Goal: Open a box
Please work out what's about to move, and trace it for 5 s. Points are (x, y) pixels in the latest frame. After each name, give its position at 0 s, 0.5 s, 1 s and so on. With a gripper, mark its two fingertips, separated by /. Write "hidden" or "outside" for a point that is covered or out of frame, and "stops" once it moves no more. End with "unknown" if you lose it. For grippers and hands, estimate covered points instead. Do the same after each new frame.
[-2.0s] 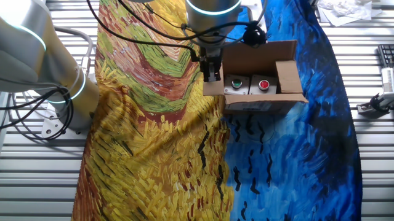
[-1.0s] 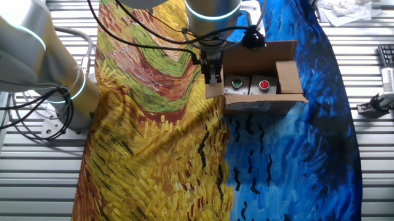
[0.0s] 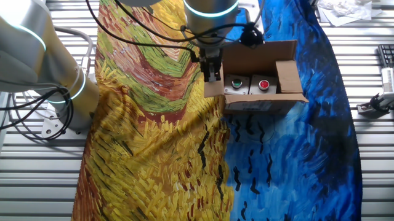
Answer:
gripper: (209, 75)/(209, 75) (207, 72)/(207, 72) (215, 67)/(215, 67) (231, 67)/(231, 67) (248, 72)/(248, 72) (249, 75)/(249, 75) (252, 79)/(252, 79) (257, 79)/(257, 79) (263, 78)/(263, 78) (265, 78)/(265, 78) (269, 76)/(269, 76)

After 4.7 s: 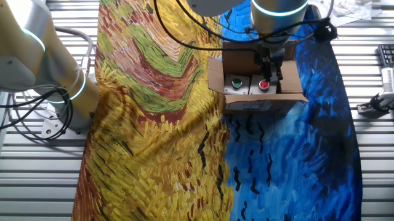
gripper: (266, 76)/(266, 76) (269, 76)/(269, 76) (272, 75)/(272, 75) (273, 73)/(273, 73) (276, 72)/(276, 72) (274, 76)/(274, 76) (271, 81)/(271, 81) (272, 83)/(272, 83) (275, 80)/(275, 80) stops

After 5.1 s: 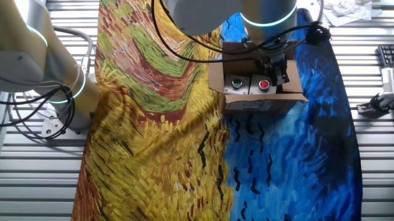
gripper: (276, 78)/(276, 78) (276, 81)/(276, 81) (276, 81)/(276, 81) (276, 81)/(276, 81) (276, 80)/(276, 80) (276, 80)/(276, 80) (282, 80)/(282, 80) (286, 76)/(286, 76) (291, 70)/(291, 70) (300, 66)/(300, 66) (306, 64)/(306, 64)

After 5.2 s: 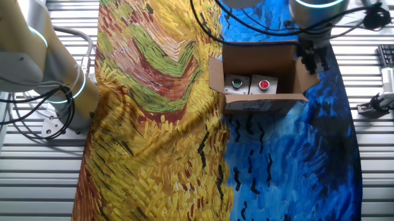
gripper: (309, 66)/(309, 66) (313, 70)/(313, 70) (315, 72)/(315, 72) (316, 73)/(316, 73) (315, 76)/(315, 76) (309, 79)/(309, 79) (309, 80)/(309, 80) (309, 80)/(309, 80) (309, 79)/(309, 79) (309, 73)/(309, 73) (308, 70)/(308, 70)

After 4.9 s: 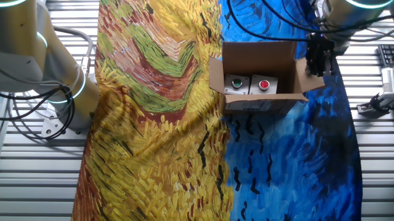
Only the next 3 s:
gripper: (308, 70)/(308, 70) (312, 66)/(312, 66) (312, 64)/(312, 64) (310, 60)/(310, 60) (306, 56)/(306, 56) (293, 58)/(293, 58) (274, 63)/(274, 63)

